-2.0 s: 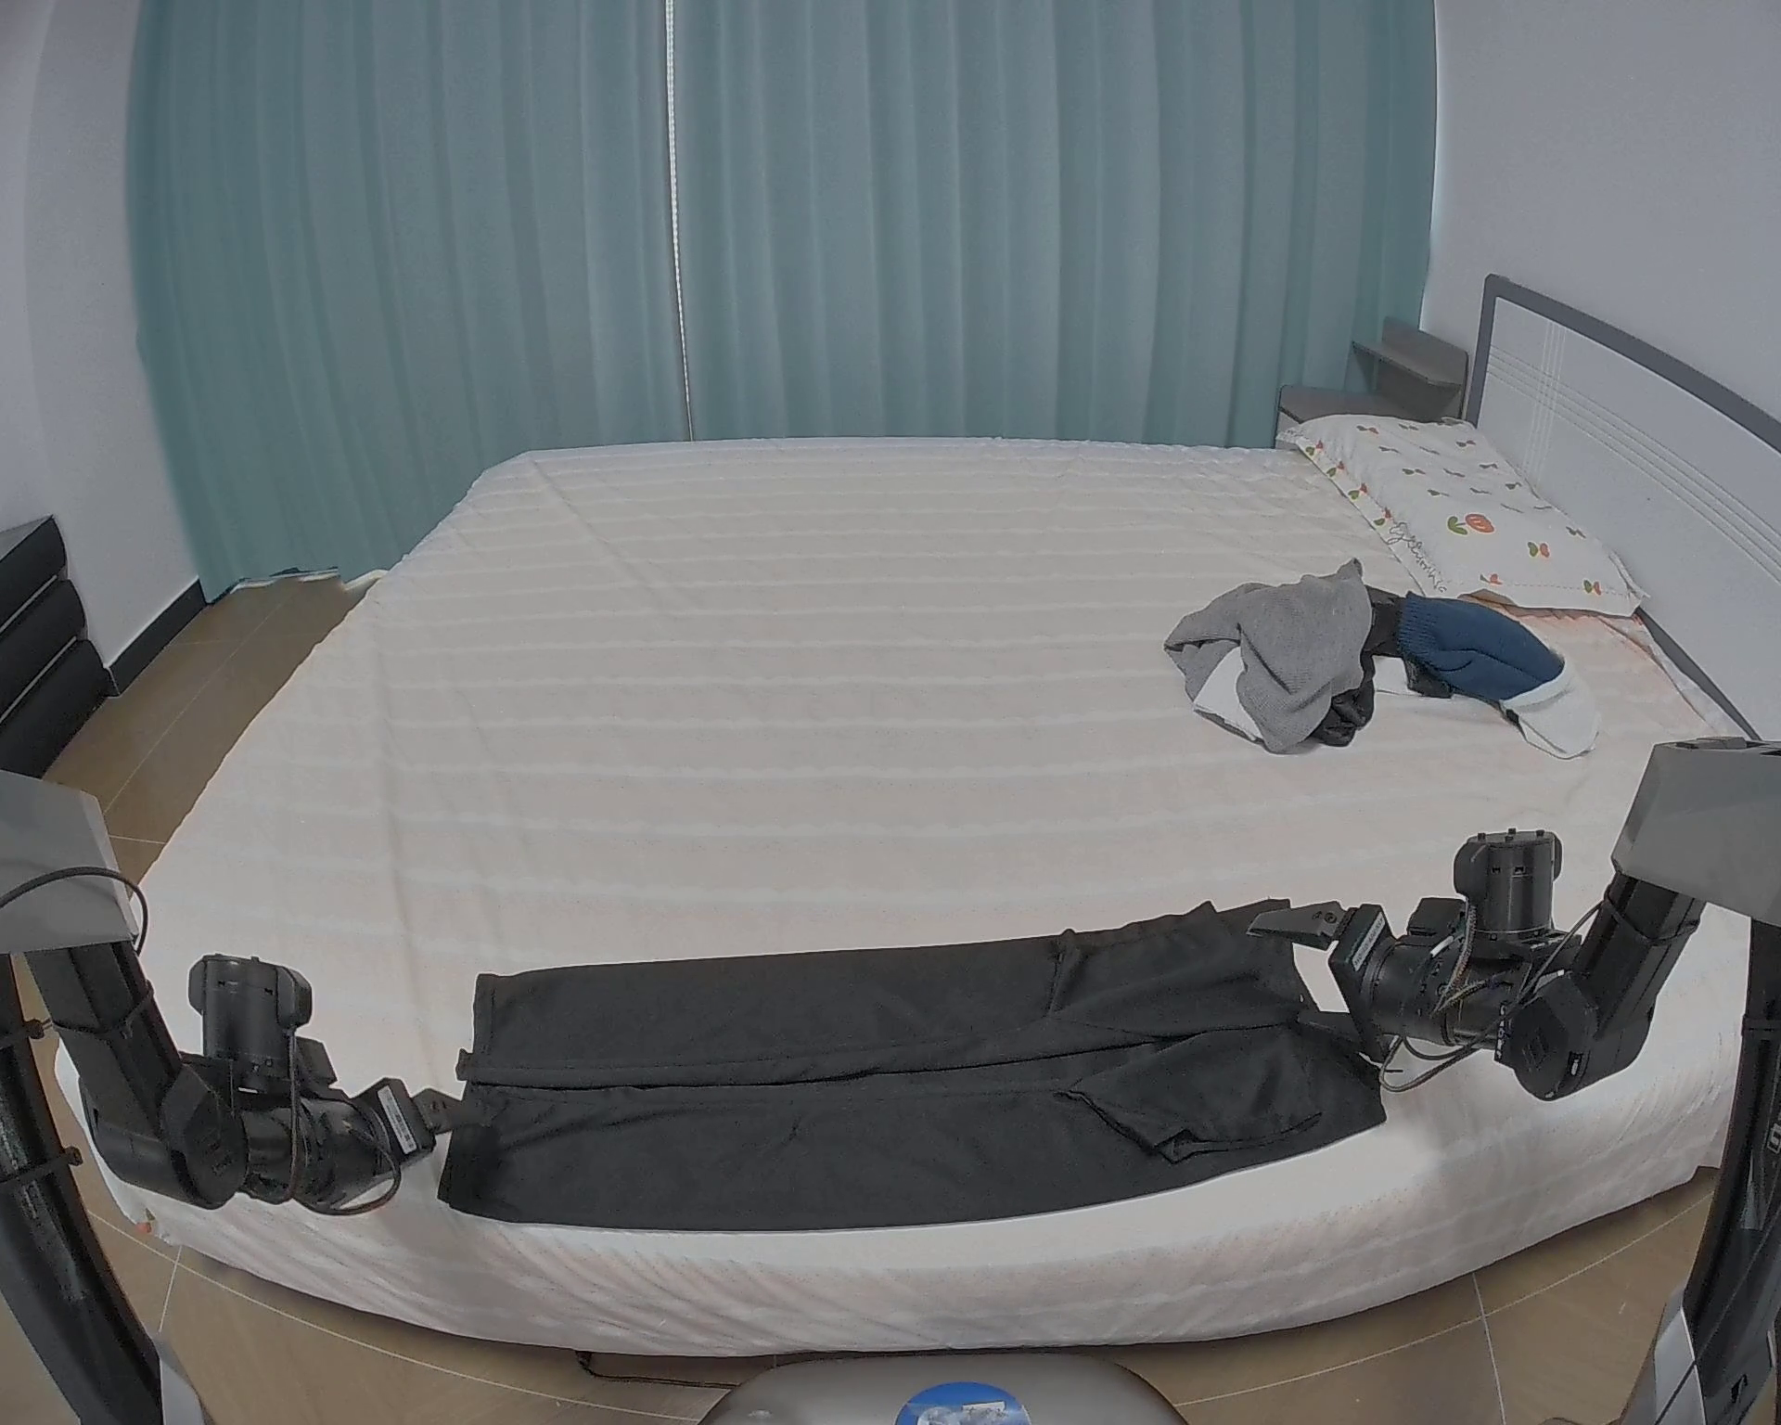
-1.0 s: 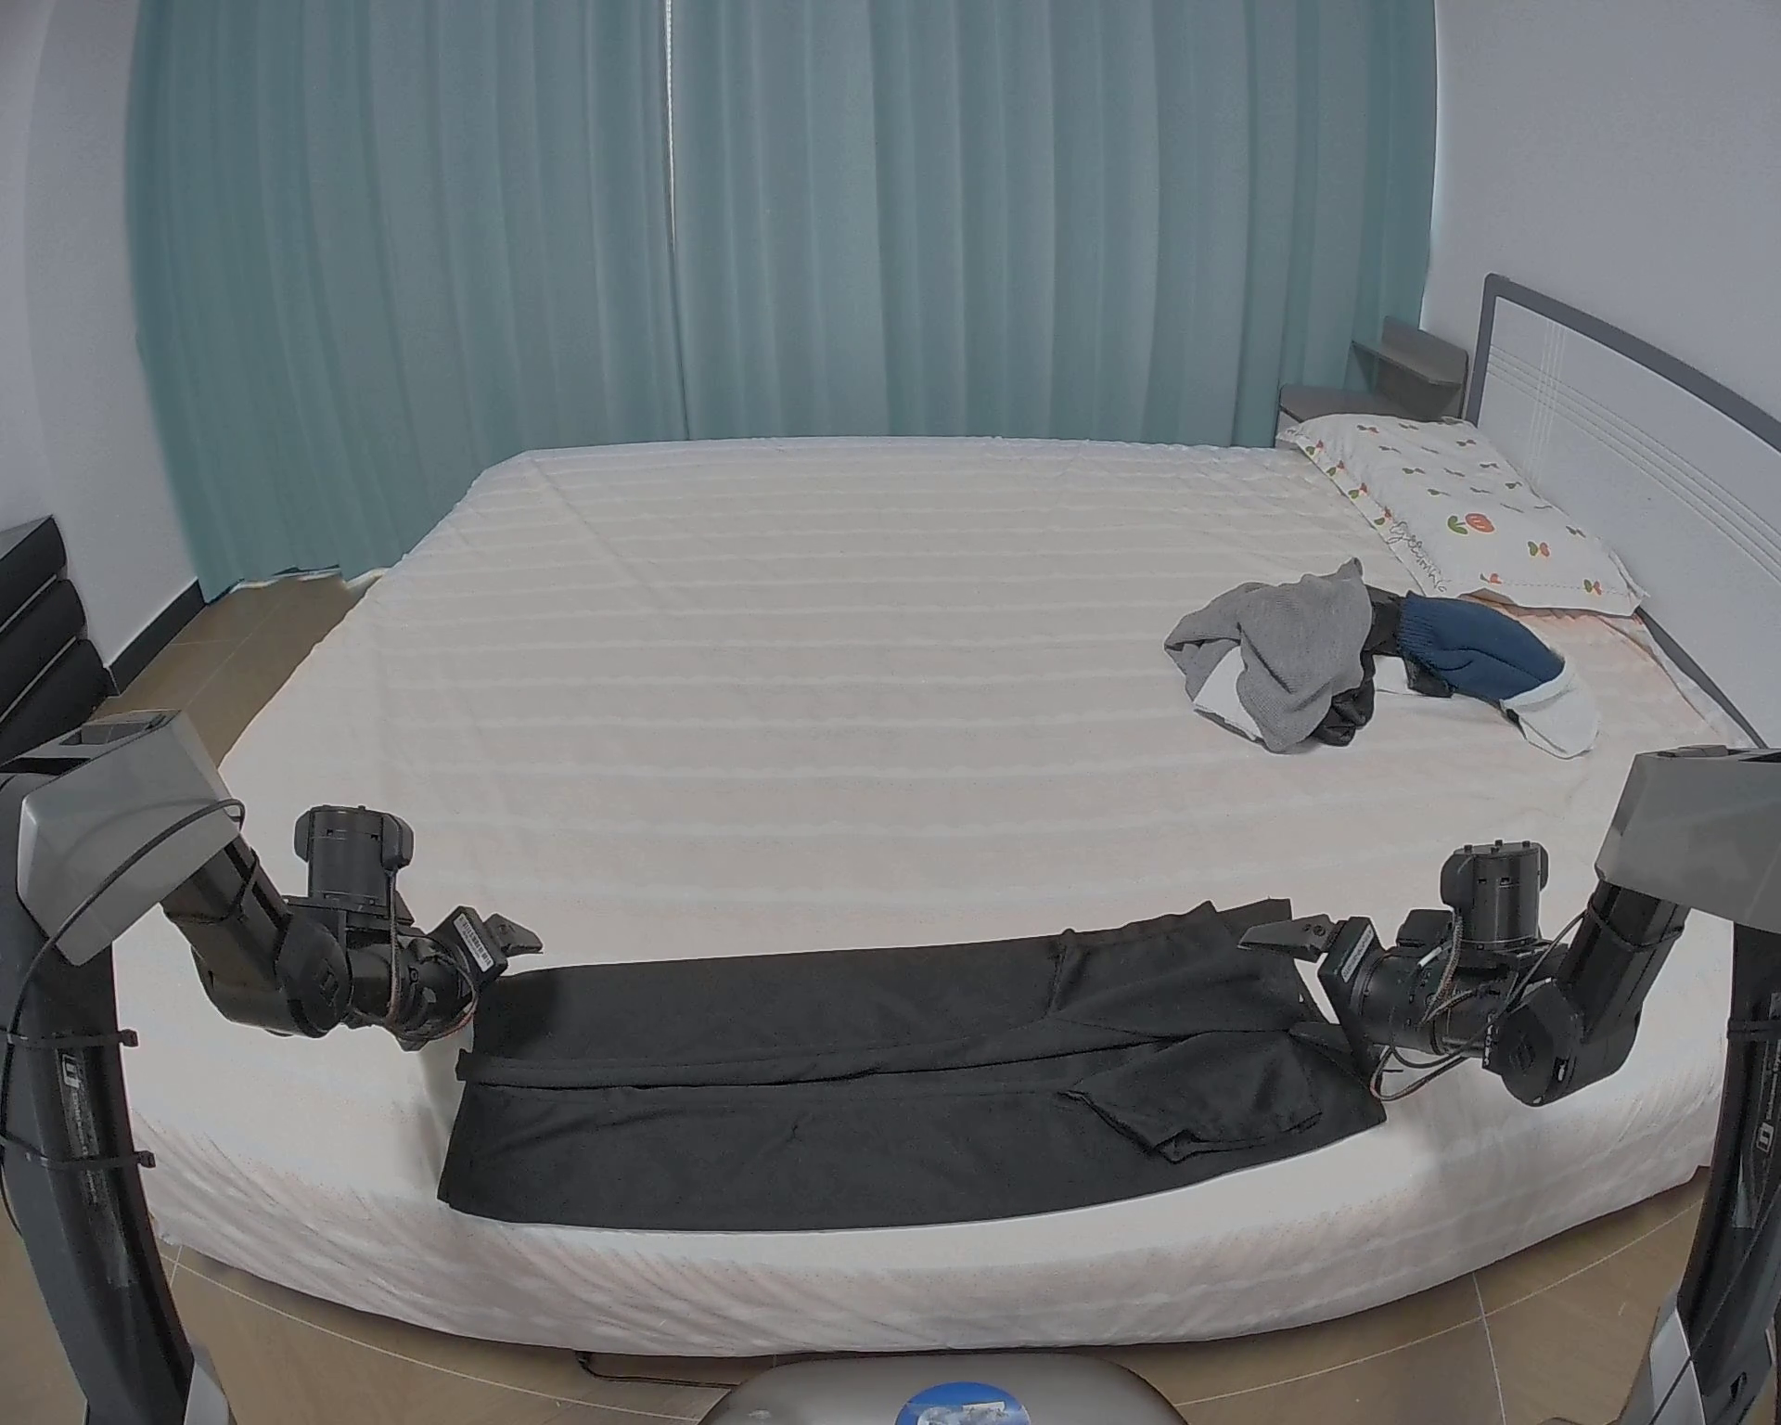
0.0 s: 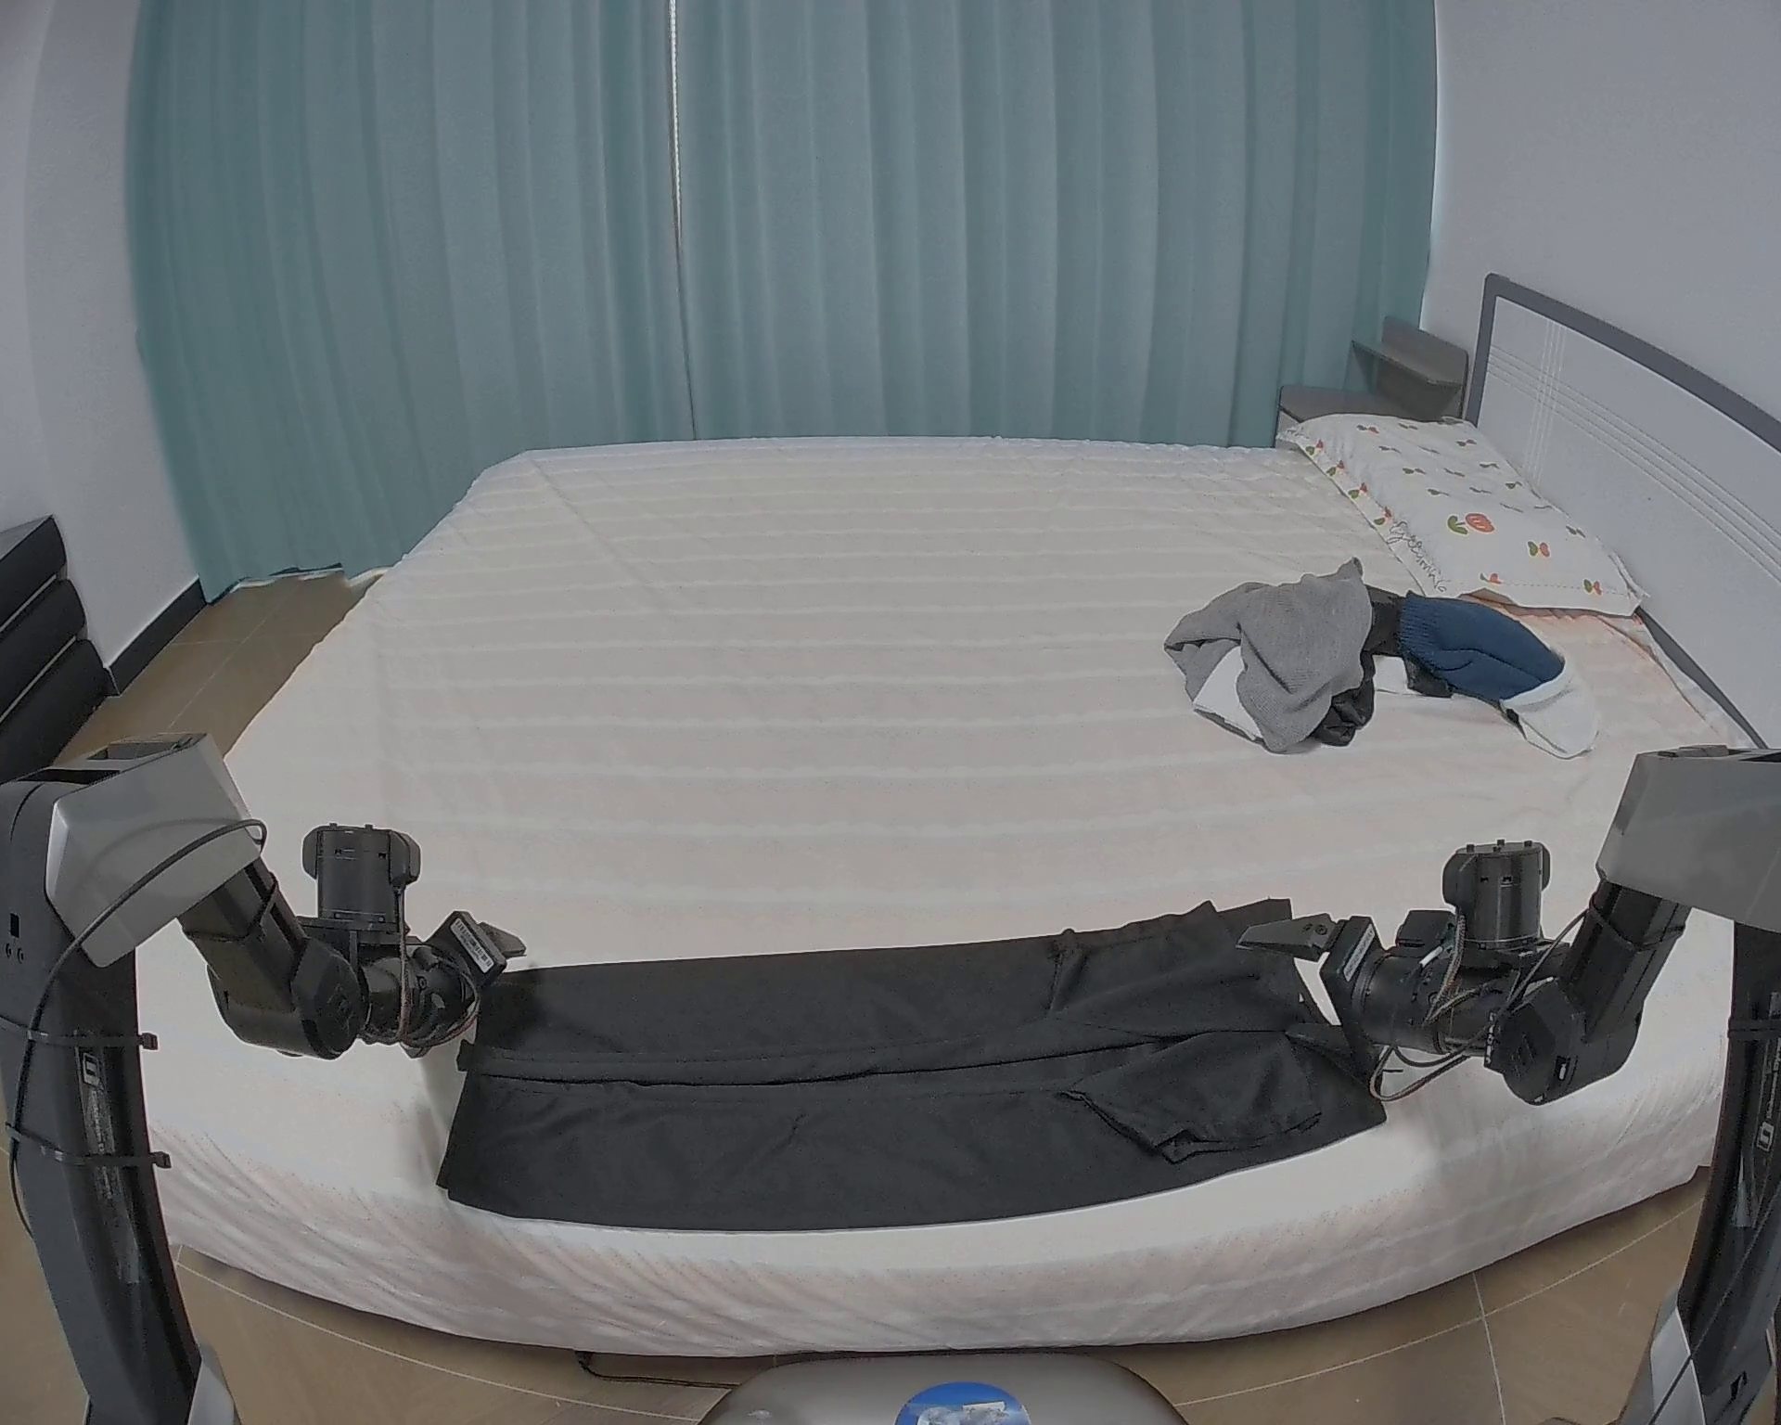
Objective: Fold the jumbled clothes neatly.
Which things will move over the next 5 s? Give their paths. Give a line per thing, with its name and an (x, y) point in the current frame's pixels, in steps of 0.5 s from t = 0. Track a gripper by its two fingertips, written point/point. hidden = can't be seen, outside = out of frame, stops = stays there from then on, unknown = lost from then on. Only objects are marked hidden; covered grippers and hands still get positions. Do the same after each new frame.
black trousers: (921, 1077) (921, 1077) (921, 1077) (921, 1077) (921, 1077) (921, 1077) (918, 1041) (916, 1030) (853, 1026) (788, 1023) (722, 1016)
robot's left gripper: (458, 1013)/(521, 946) (452, 1003)/(524, 932) (464, 1044)/(554, 1006) (471, 1065)/(561, 1031) (513, 1052)/(520, 1050) (510, 1048)/(517, 1045) (515, 1016)/(521, 1012) (539, 993)/(546, 988) (566, 976)/(573, 970) (624, 913)/(632, 906) (718, 882)/(726, 875)

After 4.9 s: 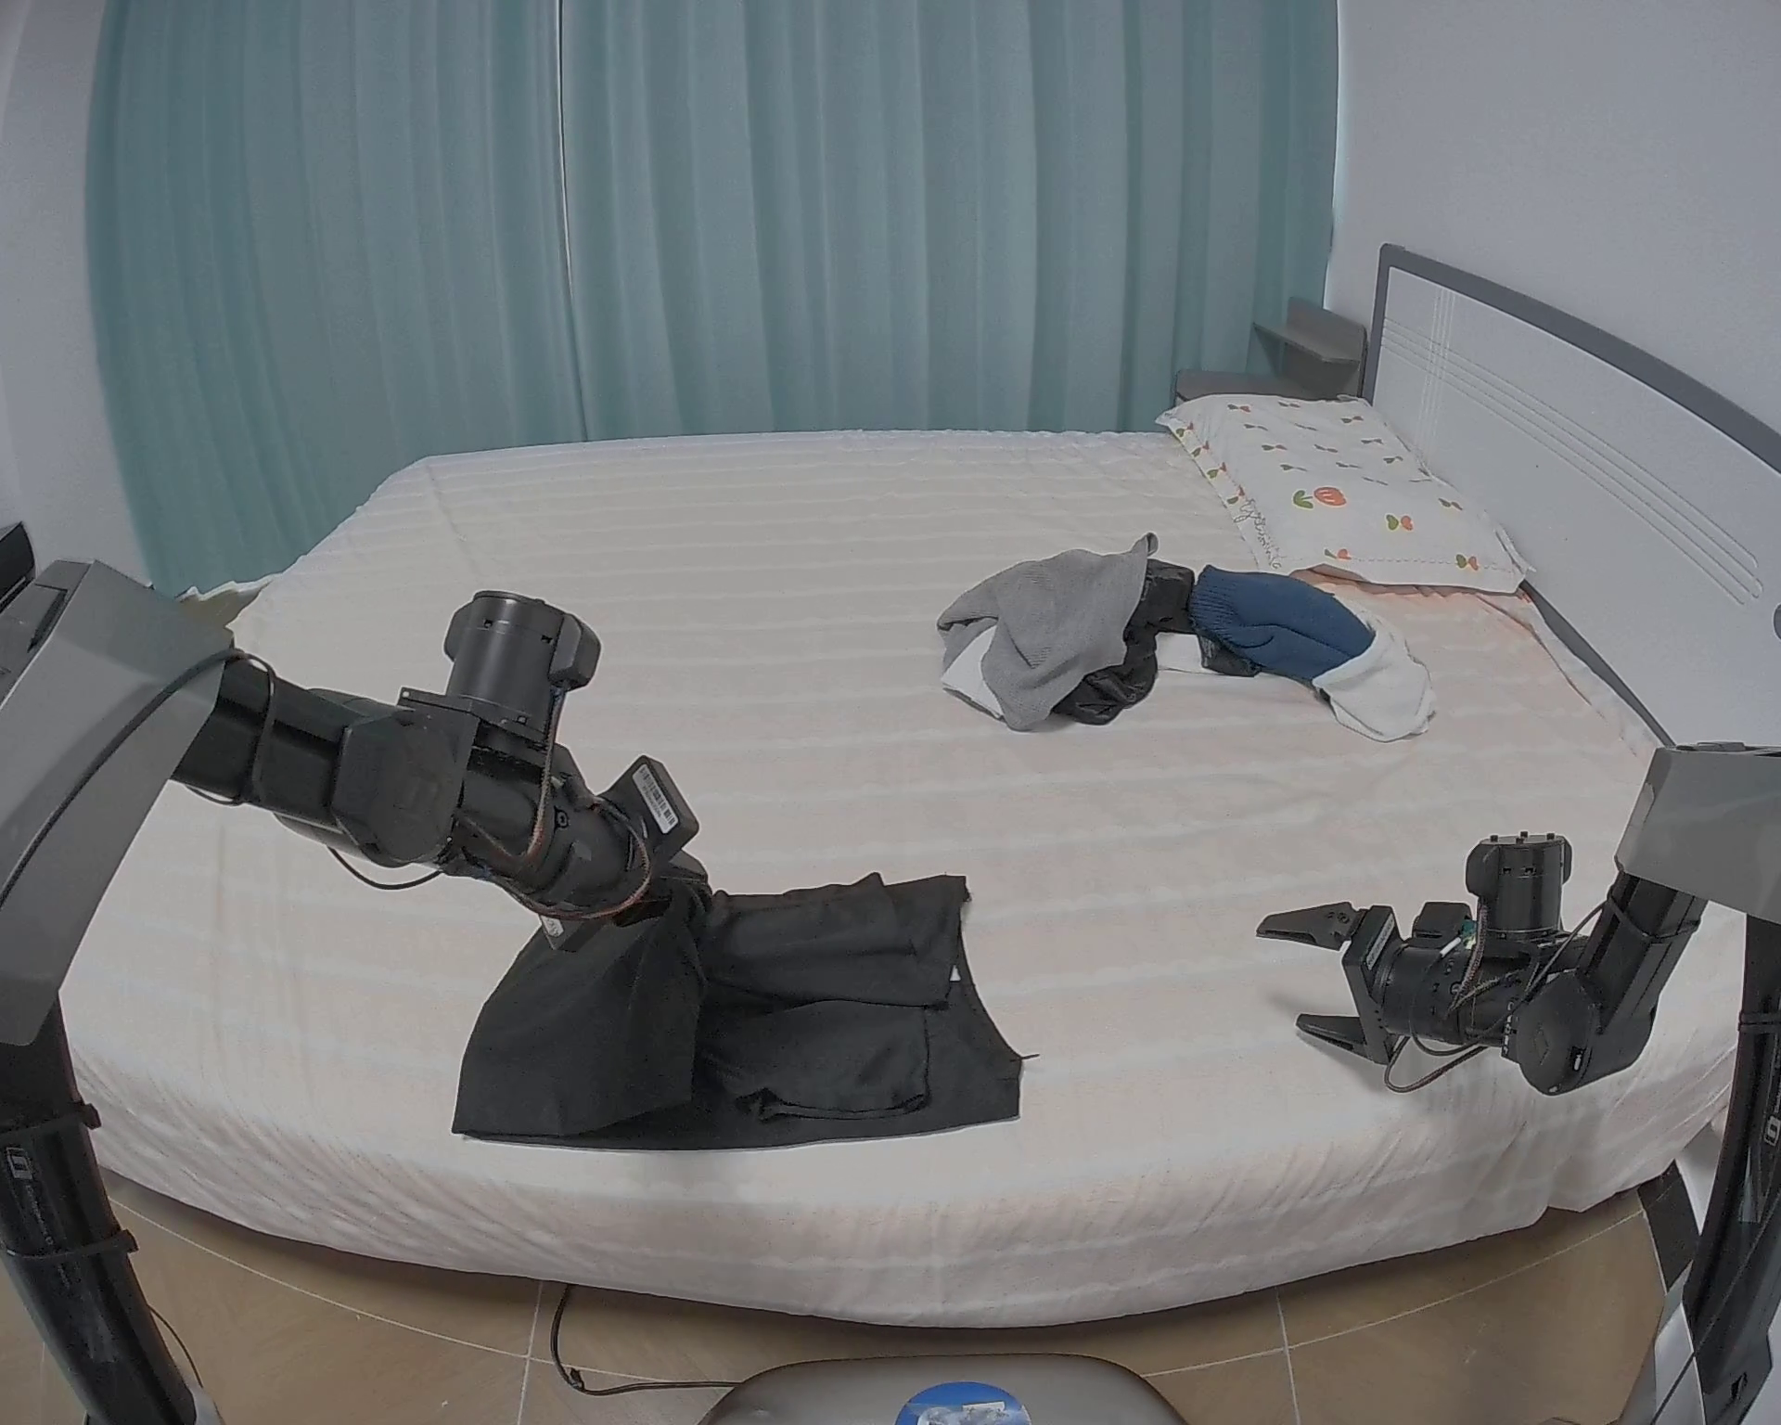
black trousers: (735, 1016) (672, 1018) (662, 1028) (718, 1034) (788, 1039) (854, 1046) (896, 1066) (894, 1105) stops
robot's left gripper: (701, 887)/(709, 880) (771, 880)/(780, 872) (706, 938)/(810, 850) (616, 934)/(700, 830) (546, 951)/(609, 844) (546, 972)/(609, 868) (548, 981)/(610, 878) (567, 996)/(633, 894) (627, 1017)/(721, 940) (669, 1018)/(754, 963) (683, 1004)/(688, 1000)
robot's right gripper: (1268, 916)/(1304, 1006) (1267, 916)/(1304, 1006) (1268, 917)/(1305, 1007) (1268, 917)/(1305, 1007) (1267, 918)/(1304, 1007) (1264, 918)/(1302, 1007) (1264, 919)/(1301, 1009) (1241, 924)/(1285, 1010) (1125, 925)/(1190, 1003) (1068, 930)/(1147, 1000) (1028, 981)/(1116, 1041)

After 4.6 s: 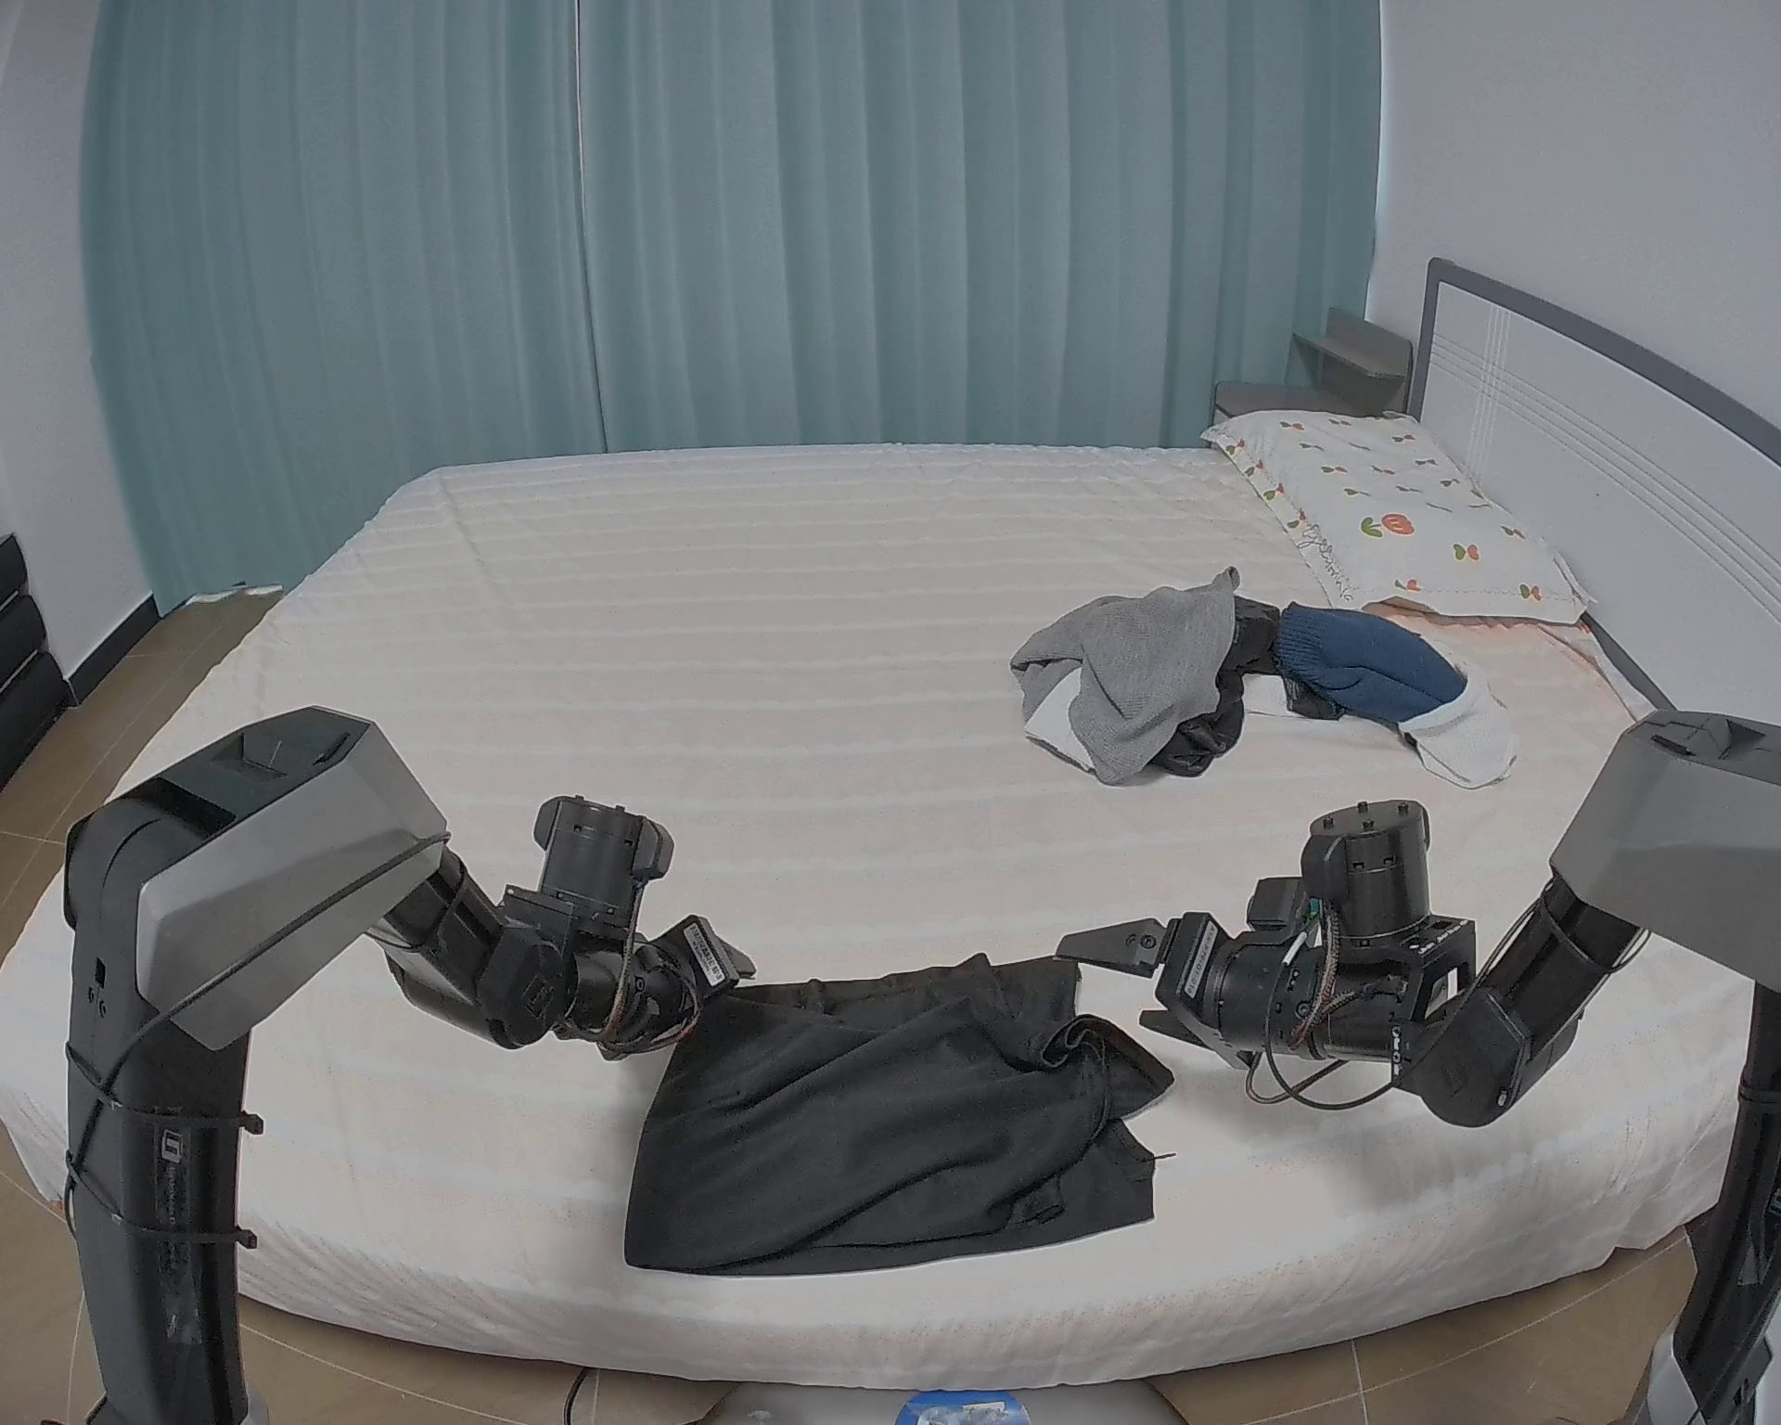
robot's left gripper: (685, 1012)/(733, 981) (681, 1008)/(686, 1004) (677, 1009)/(682, 1005) (675, 1009)/(680, 1005) (671, 1011)/(676, 1007) (671, 1011)/(676, 1007) (666, 1012)/(671, 1008) (659, 1009)/(664, 1005) (618, 1036)/(708, 963) (607, 1018)/(692, 934) (671, 1056)/(769, 977)
robot's right gripper: (1067, 939)/(1146, 1007) (1018, 990)/(1108, 1048) (987, 995)/(1079, 1051) (1021, 904)/(1103, 969) (1073, 909)/(1154, 954) (1037, 948)/(1096, 970) (1090, 936)/(1094, 938) (1092, 924)/(1096, 925) (1059, 922)/(1134, 956) (1038, 1053)/(1112, 1085) (1031, 1058)/(1105, 1087)

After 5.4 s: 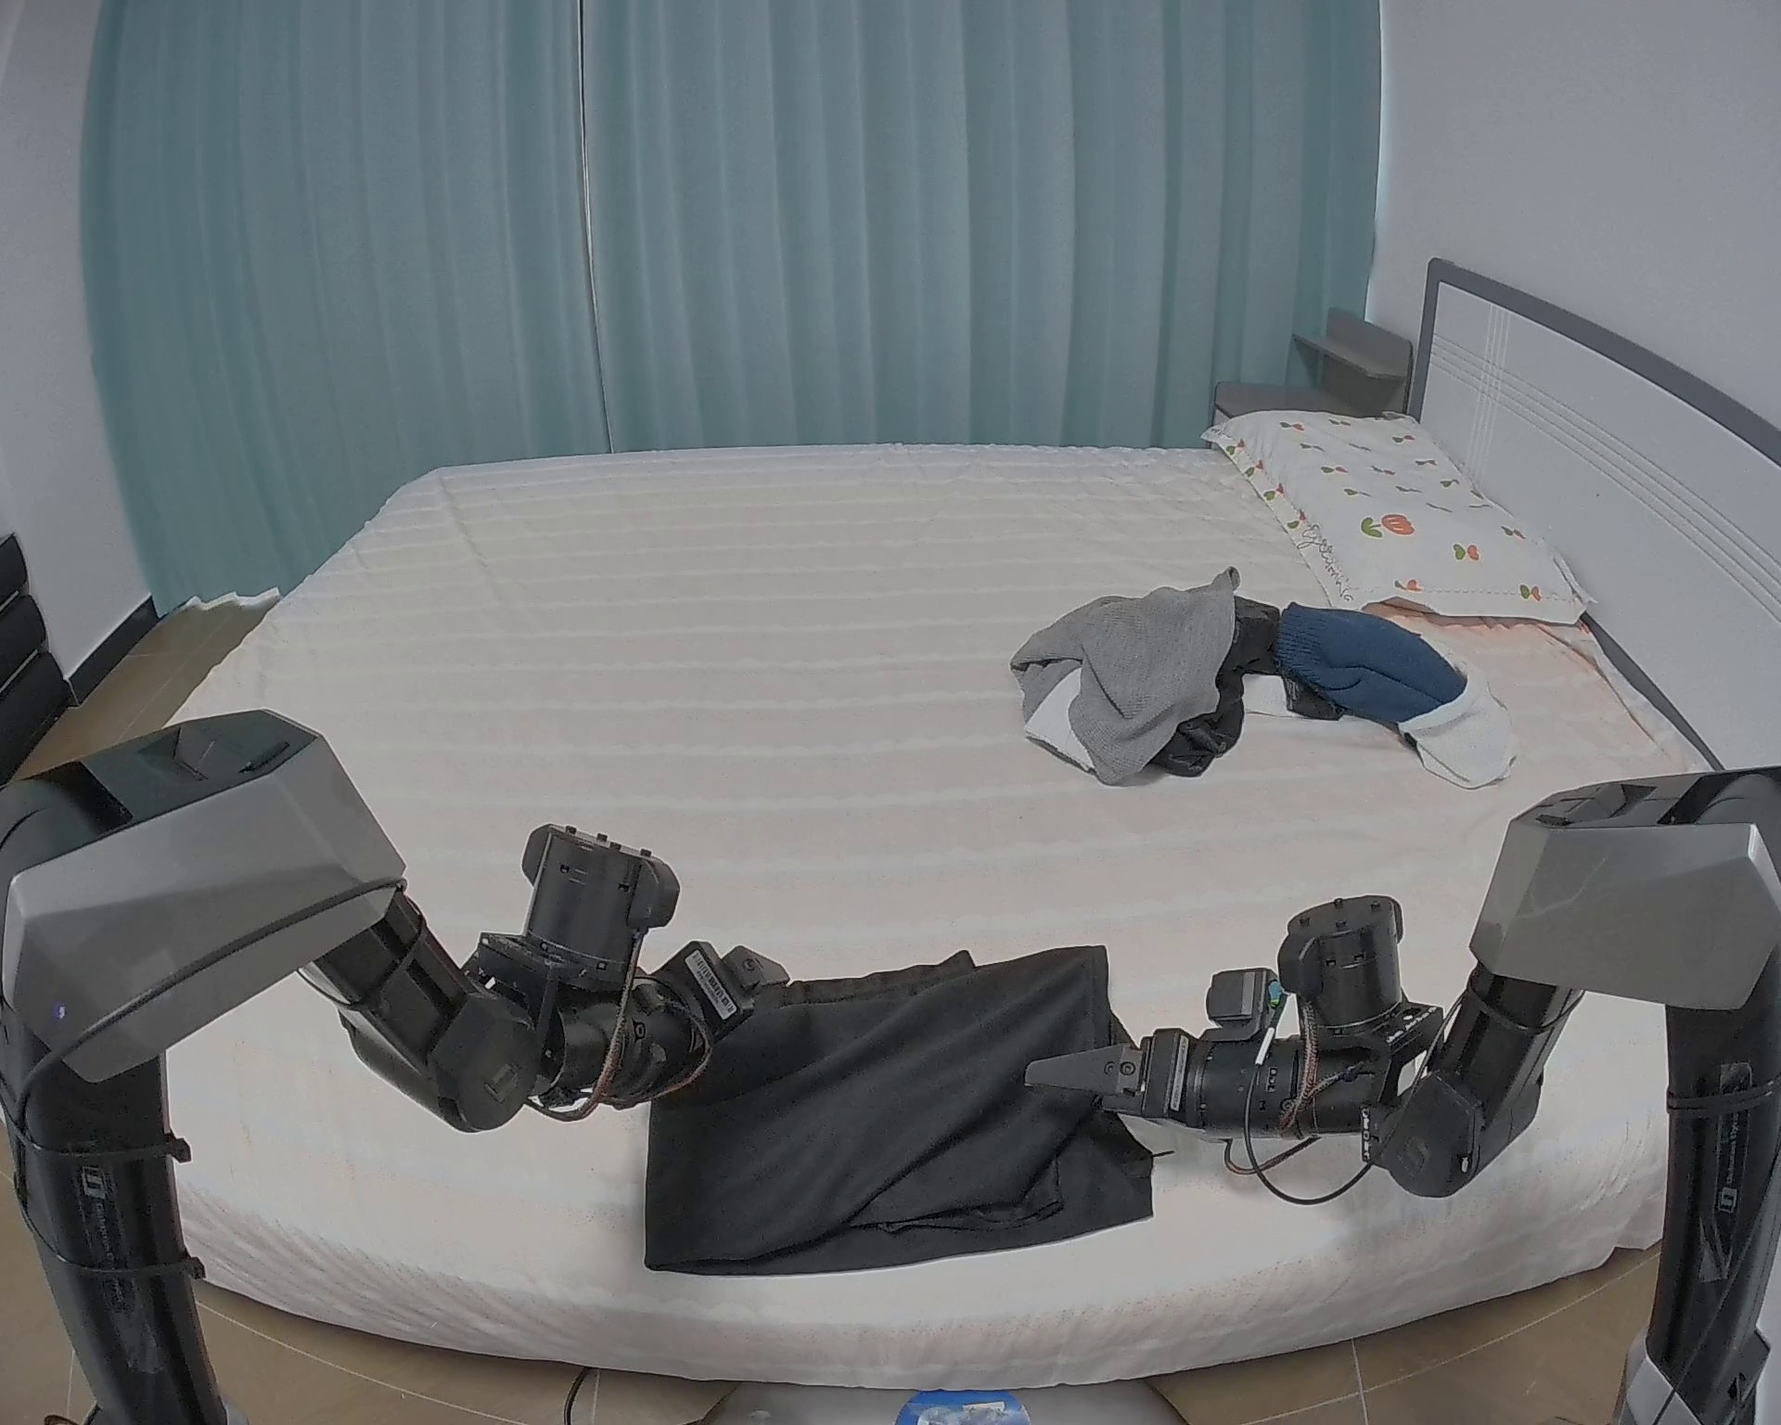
robot's right gripper: (1035, 1058)/(1109, 1089) (1068, 1074)/(1073, 1077) (1051, 1032)/(1055, 1034) (984, 944)/(989, 946) (951, 921)/(982, 934) (958, 937)/(1044, 978) (958, 969)/(1035, 1024) (983, 1009)/(987, 1012) (974, 1006)/(979, 1010) (910, 932)/(914, 935) (901, 908)/(905, 911)

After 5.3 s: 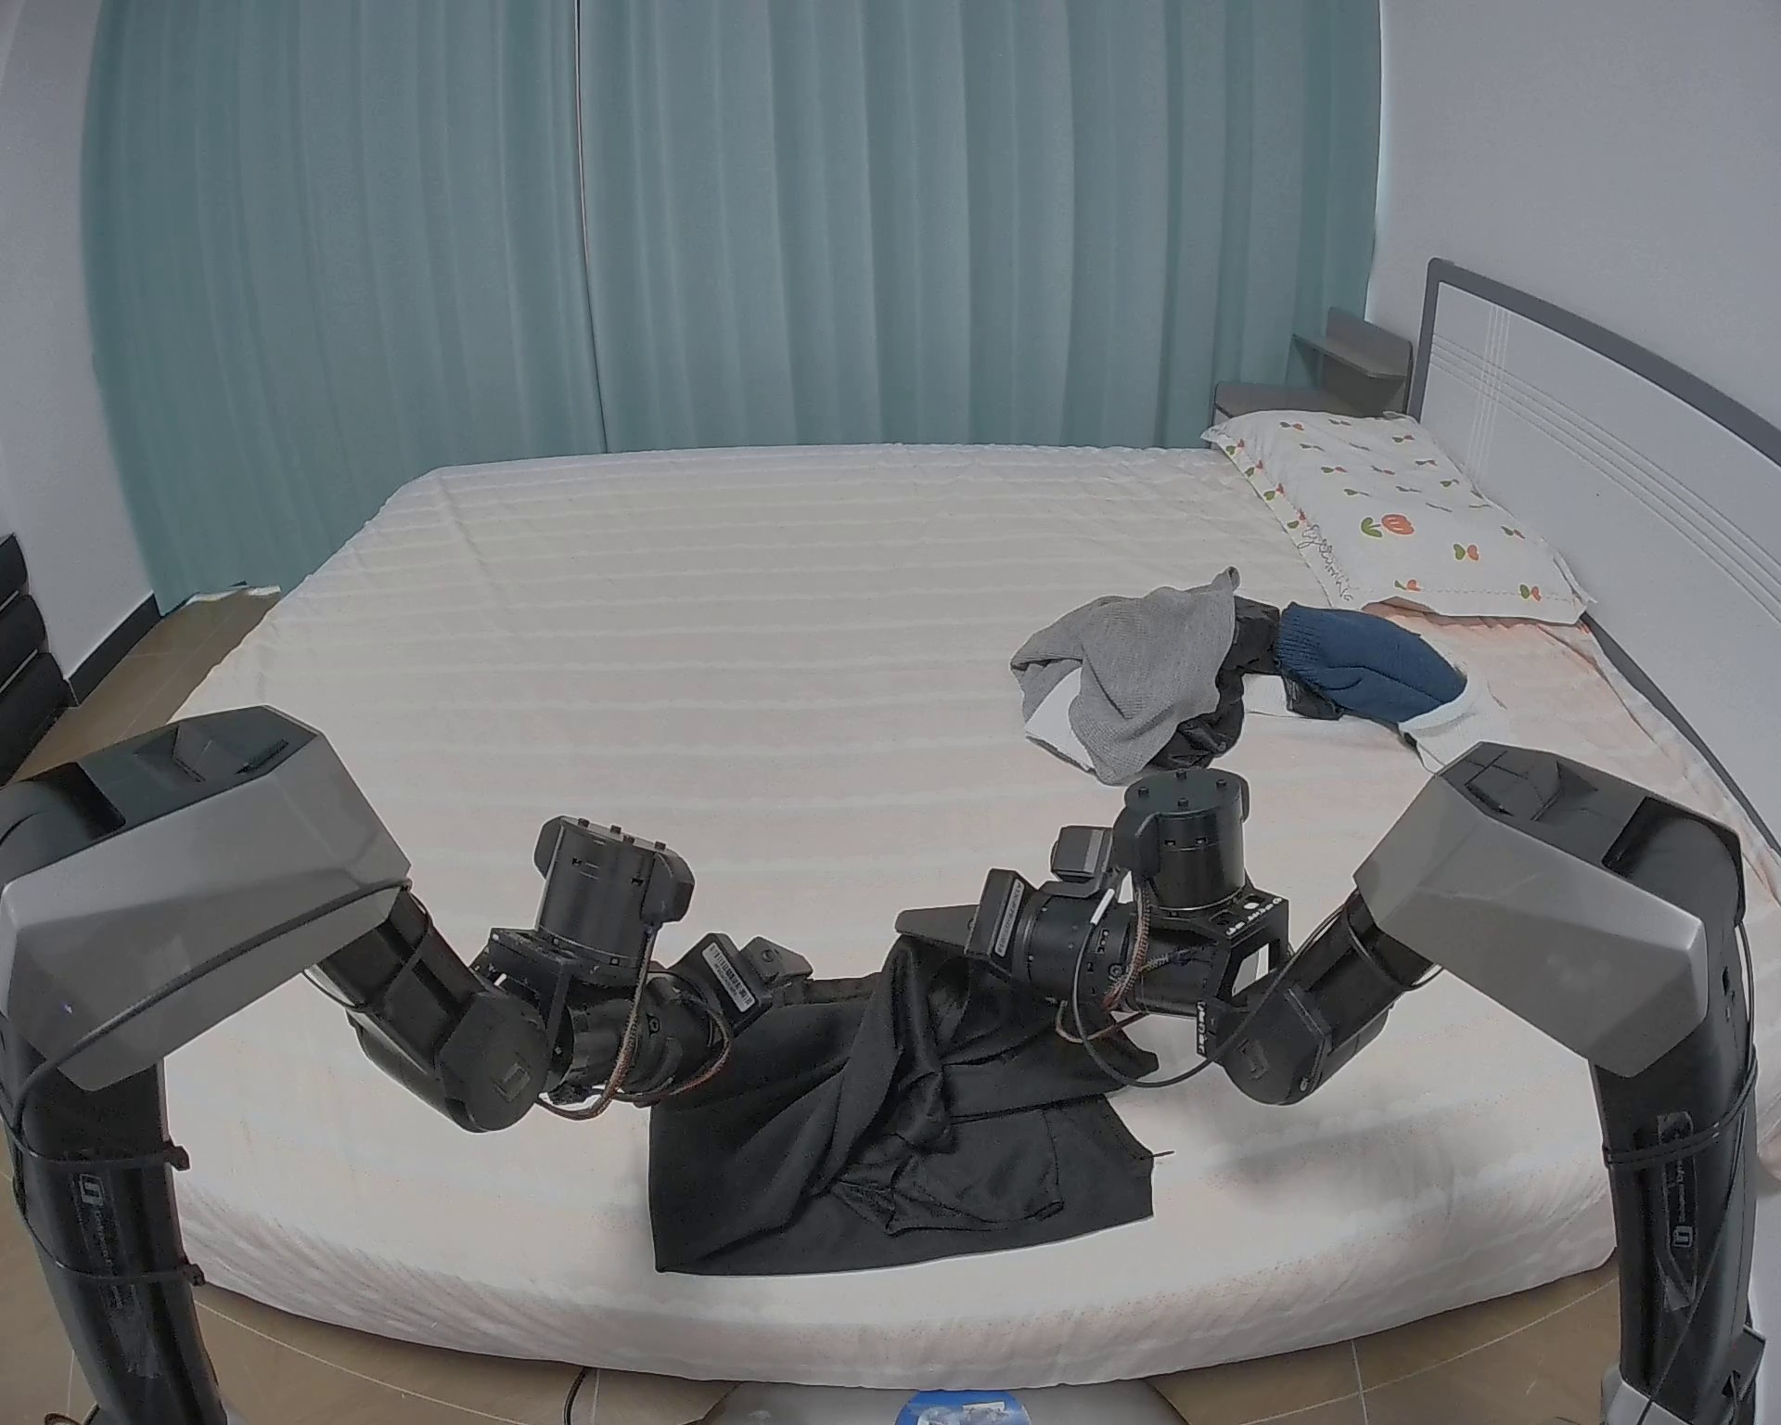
robot's left gripper: (704, 1055)/(802, 972) (703, 1057)/(802, 974) (697, 1055)/(794, 972) (695, 1053)/(792, 969) (692, 1052)/(788, 968) (671, 1043)/(762, 958) (665, 1043)/(754, 958) (665, 1046)/(755, 961) (658, 1025)/(744, 940) (648, 1028)/(736, 949) (651, 1037)/(739, 960)
robot's right gripper: (901, 903)/(925, 919) (926, 935)/(1005, 976) (927, 1079)/(1010, 1070) (905, 1089)/(969, 1073) (961, 1090)/(965, 1089) (1055, 1098)/(1059, 1096) (1134, 1144)/(1138, 1140) (1135, 1214)/(1185, 1175) (1077, 1003)/(1156, 1005) (990, 966)/(1071, 983) (1062, 959)/(1067, 960)

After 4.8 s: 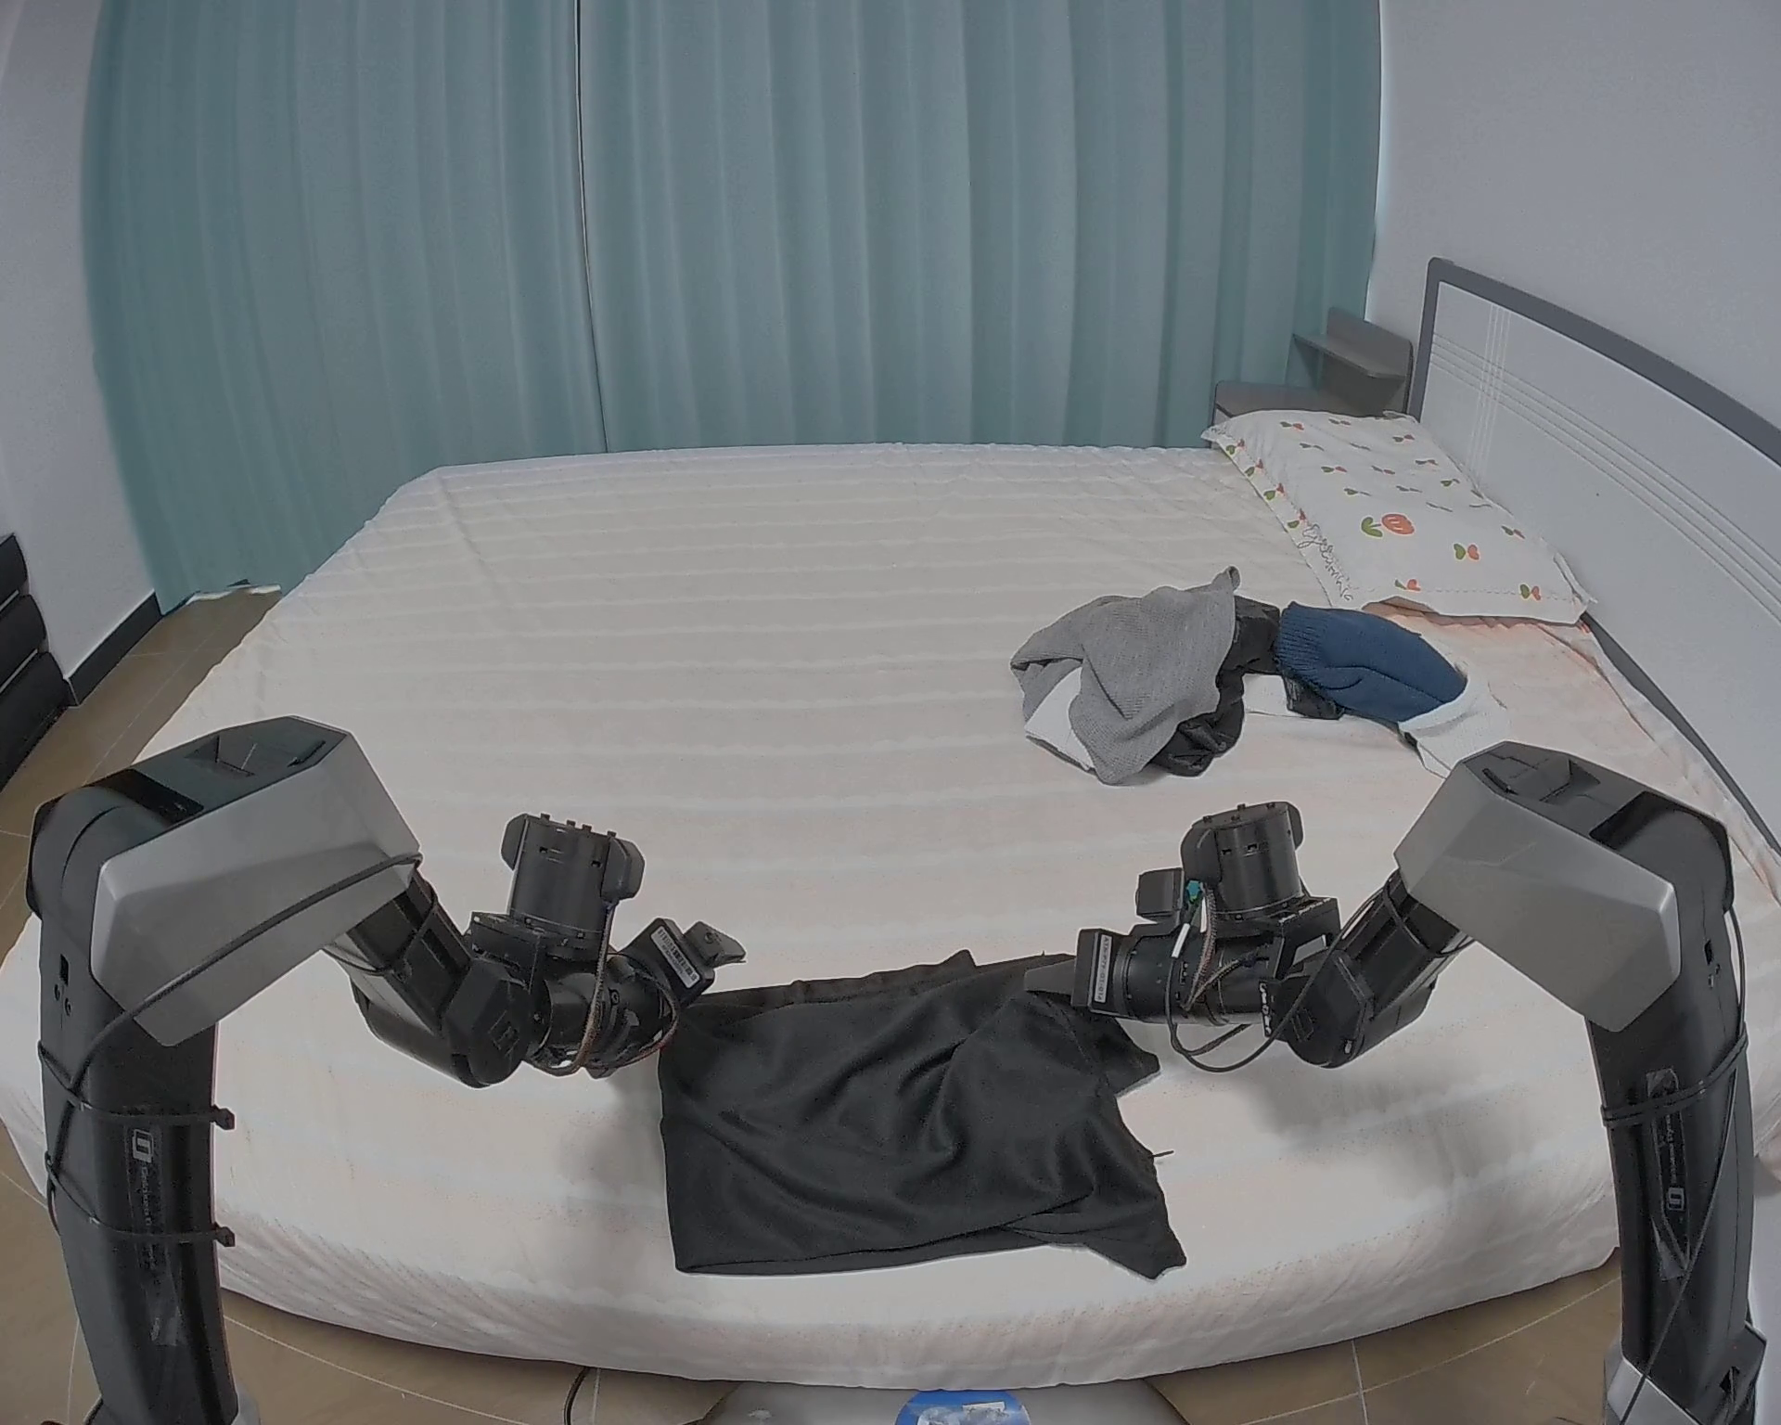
robot's left gripper: (649, 1035)/(738, 956) (690, 1009)/(703, 1000) (683, 1007)/(689, 1003) (666, 1006)/(672, 1002) stops
robot's right gripper: (1037, 963)/(1043, 964) (1088, 935)/(1092, 937) (1102, 913)/(1106, 915) (1091, 893)/(1096, 894) (1062, 912)/(1142, 944) (1102, 1086)/(1176, 1081) (1092, 1152)/(1161, 1126) (1152, 1140)/(1156, 1138) (1162, 1068)/(1165, 1064) (1176, 1144)/(1180, 1139) (1181, 1149)/(1184, 1144)

